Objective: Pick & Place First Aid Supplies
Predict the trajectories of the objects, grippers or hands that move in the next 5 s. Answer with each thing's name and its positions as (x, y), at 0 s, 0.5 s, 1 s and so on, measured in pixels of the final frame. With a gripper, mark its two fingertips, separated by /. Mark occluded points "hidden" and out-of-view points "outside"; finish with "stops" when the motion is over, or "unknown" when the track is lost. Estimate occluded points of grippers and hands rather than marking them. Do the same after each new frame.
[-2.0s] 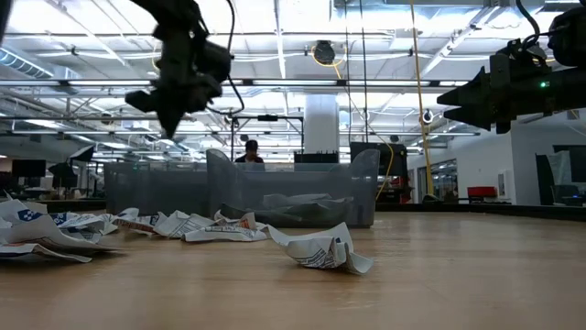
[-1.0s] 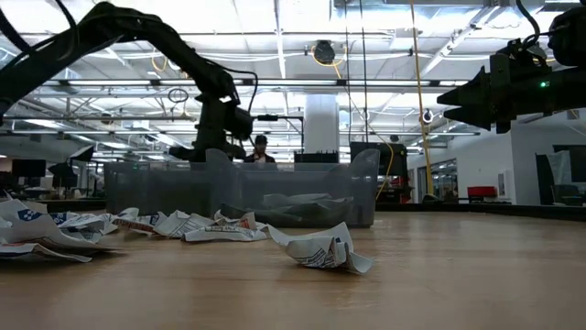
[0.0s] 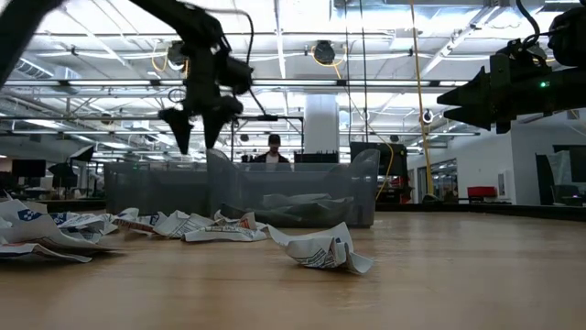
robot's left gripper: (183, 155)/(208, 152) (99, 137)/(125, 127) (36, 127)/(60, 111) (157, 130)/(177, 104) (242, 145)/(267, 118) (237, 228)/(250, 231) (244, 244)/(246, 247) (232, 15)/(232, 12) outside outside outside

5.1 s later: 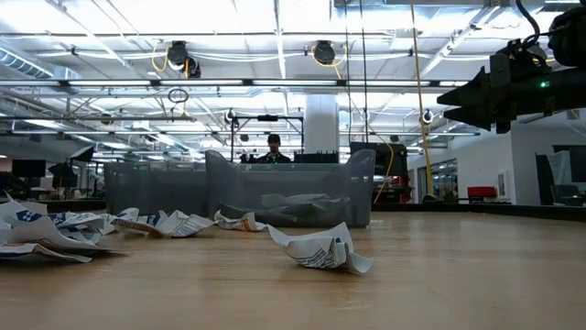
robot's left gripper: outside (165, 13)/(165, 13) (196, 101)/(196, 101) (216, 141)/(216, 141) (204, 186)/(205, 186) (199, 187)/(217, 187) (200, 154)/(219, 150) (161, 138)/(150, 125) (103, 124)/(46, 100) (154, 122)/(105, 96) (228, 131)/(193, 106)

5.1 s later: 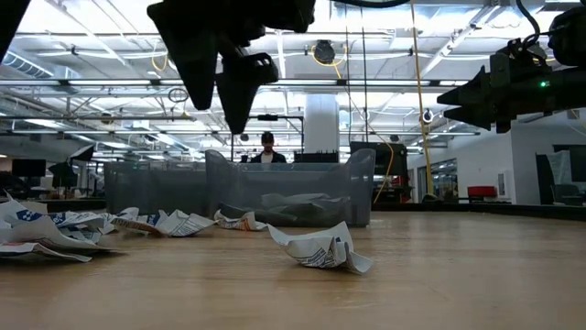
white packet with orange print: (240, 222) (240, 222) (240, 222) (234, 223) (227, 224) (204, 157) (115, 46) (169, 78) hidden hidden hidden
robot's left gripper: (236, 134)/(203, 110) (264, 155)/(248, 150) (246, 198)/(227, 202) (261, 230)/(244, 237) (253, 235)/(251, 236) (237, 175)/(236, 175) (159, 28)/(158, 28) (201, 76)/(201, 76) (214, 139)/(214, 139) (211, 181)/(211, 181) (217, 189)/(220, 190)

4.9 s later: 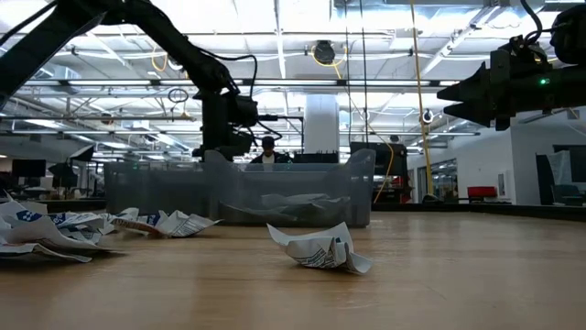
white and red packet: (139, 226) (139, 226) (139, 226) (139, 226) (139, 226) (139, 226) (139, 226) (138, 230) (139, 233) (144, 232) (149, 233)
crumpled white packet with black print: (185, 225) (185, 225) (185, 225) (185, 225) (185, 225) (185, 225) (185, 225) (195, 224) (204, 224) (212, 224) (216, 225)
robot's left gripper: (216, 191)/(218, 192) (216, 188)/(226, 187) (203, 161)/(215, 159) (180, 149)/(194, 143) (137, 125)/(145, 111) (73, 124)/(78, 101) (119, 128)/(135, 105) (99, 204)/(115, 204) (125, 231)/(144, 237) (133, 233)/(134, 234) (149, 171)/(149, 171)

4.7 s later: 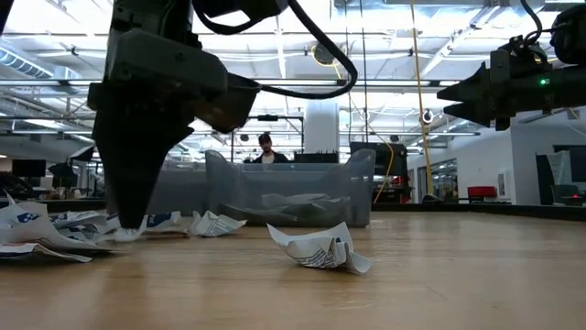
white and red packet: (146, 232) (151, 234) (151, 234) (152, 234) (155, 226) (94, 88) (126, 92) (157, 110) (187, 138) (216, 166) hidden
robot's left gripper: (130, 228)/(130, 228) (156, 150)/(156, 150) (155, 152)/(166, 139) (152, 235)/(167, 240) (150, 244)/(150, 245) (98, 101)/(98, 100) (87, 72)/(87, 72) (166, 126)/(166, 126) (207, 136)/(207, 136) (214, 173)/(214, 173) (214, 186)/(223, 185)

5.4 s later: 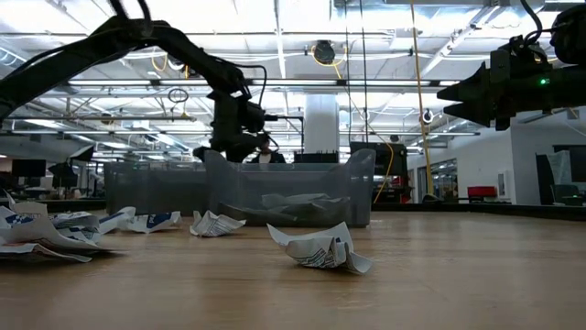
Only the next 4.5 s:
robot's left gripper: (215, 186)/(232, 182) (213, 179)/(229, 175) (200, 143)/(207, 140) (170, 138)/(173, 133) (100, 116)/(102, 106) outside outside outside outside outside

